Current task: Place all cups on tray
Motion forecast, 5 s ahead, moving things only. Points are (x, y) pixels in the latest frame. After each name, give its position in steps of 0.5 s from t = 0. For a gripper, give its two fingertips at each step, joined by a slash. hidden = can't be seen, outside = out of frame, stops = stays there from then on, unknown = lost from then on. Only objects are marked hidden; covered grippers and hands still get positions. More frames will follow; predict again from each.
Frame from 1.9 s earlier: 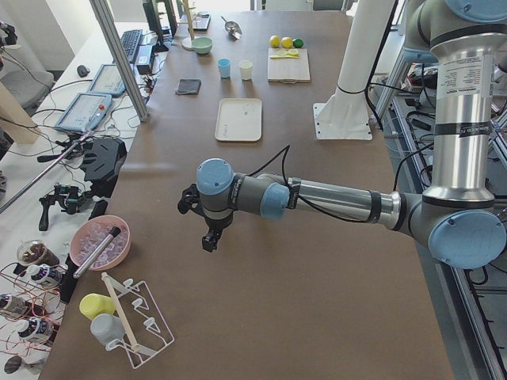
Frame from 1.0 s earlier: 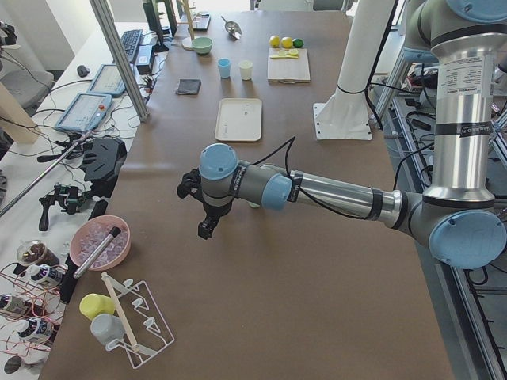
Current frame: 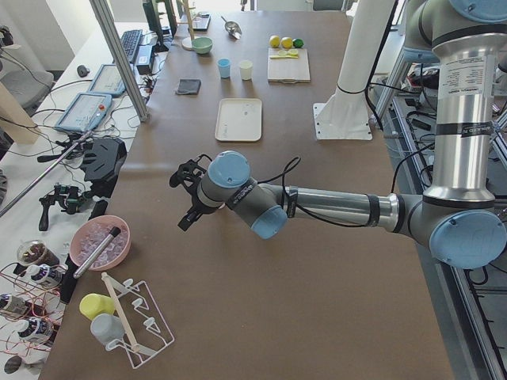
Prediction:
green cup: hidden hidden (254, 196) (254, 196) (254, 196) (254, 195) (252, 181) (250, 157) (250, 141) (250, 125) (250, 125)
robot's left gripper: (185, 224)/(205, 204) (207, 206)/(217, 183) (230, 197)/(236, 177) (249, 203)/(252, 192) (257, 204)/(259, 196) (255, 201)/(255, 201) (253, 191)/(253, 190) (241, 149)/(241, 149) (244, 125)/(244, 125) (248, 127)/(248, 127) (248, 128)/(250, 122)
robot's right gripper: (243, 12)/(241, 7) (242, 31)/(243, 25) (246, 44)/(248, 37) (248, 46)/(250, 39) (250, 49)/(251, 42) (250, 54)/(251, 47) (248, 58)/(249, 53) (247, 60)/(249, 54) stops

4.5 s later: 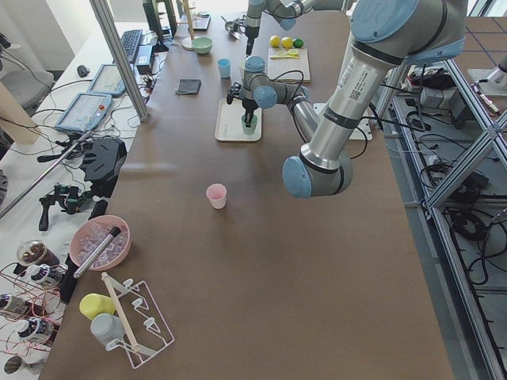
pale yellow cup: (246, 70) hidden hidden hidden hidden (242, 63) (243, 66) (245, 72) (247, 76) (248, 79) (249, 84)
robot's left gripper: (248, 127)/(248, 127) (248, 128)/(250, 121) (244, 125)/(248, 111) (235, 120)/(239, 105) (219, 122)/(224, 107) (204, 143)/(212, 128) (193, 177)/(203, 161) (191, 204)/(202, 188) (202, 197)/(211, 180) (202, 199)/(210, 182) (208, 208)/(216, 192)
robot's right gripper: (248, 61)/(249, 55) (248, 63)/(250, 57) (245, 65)/(247, 60) (244, 66)/(246, 62) (246, 65)/(246, 64) (246, 60)/(246, 60) (244, 57)/(244, 57) (247, 65)/(247, 64) (250, 70)/(250, 69) (251, 73)/(251, 73) (253, 77)/(253, 77)

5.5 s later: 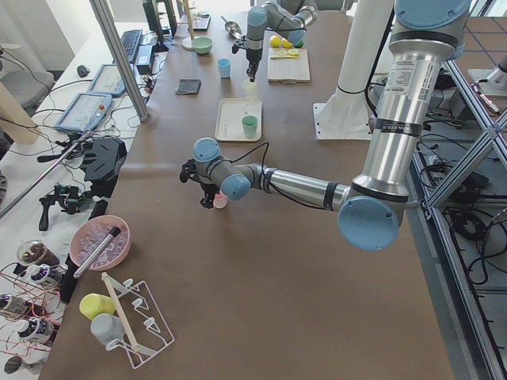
pink cup: (219, 196) (219, 195) (219, 193) (219, 191) (217, 168) (215, 138) (220, 134) (224, 129) (229, 125) stops
robot's left gripper: (210, 207)/(217, 194) (215, 201)/(216, 200) (216, 200)/(216, 200) (215, 199)/(216, 198) (213, 176)/(213, 176) (212, 140)/(212, 140) (222, 124)/(223, 124) (229, 125)/(229, 125) (228, 126)/(228, 124) (214, 119)/(217, 104) (185, 122)/(194, 106)
robot's right gripper: (252, 83)/(252, 82) (251, 87)/(251, 87) (249, 89)/(249, 88) (246, 90)/(249, 85) (240, 80)/(245, 72) (232, 60)/(235, 51) (223, 46)/(225, 38) (216, 49)/(218, 41) (215, 51)/(216, 43) (217, 55)/(218, 47) (223, 62)/(224, 54)

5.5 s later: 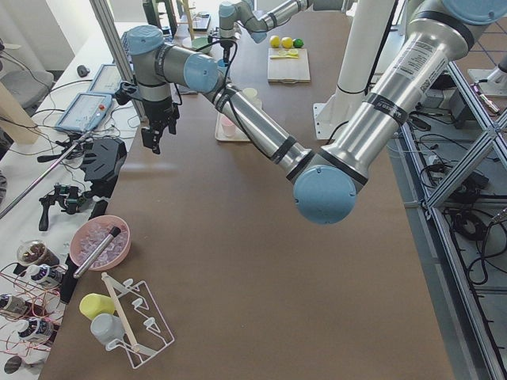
blue cup: (224, 68) (224, 69) (226, 80) (229, 92) (232, 99) stops
robot's left gripper: (159, 151)/(174, 134) (150, 198)/(166, 175) (175, 240)/(186, 214) (180, 247)/(191, 220) (181, 248)/(192, 221) (184, 251)/(194, 224) (200, 260)/(208, 232) (225, 275)/(229, 246) (236, 285)/(240, 255) (242, 290)/(245, 260) (242, 291)/(245, 261)
robot's right gripper: (227, 68)/(227, 65) (225, 63)/(225, 63) (228, 78)/(228, 77) (233, 92)/(233, 91) (236, 97)/(236, 96) (226, 92)/(231, 86) (221, 63)/(225, 56) (227, 28)/(227, 21) (250, 9)/(249, 2) (266, 10)/(265, 2) (267, 11)/(267, 3)

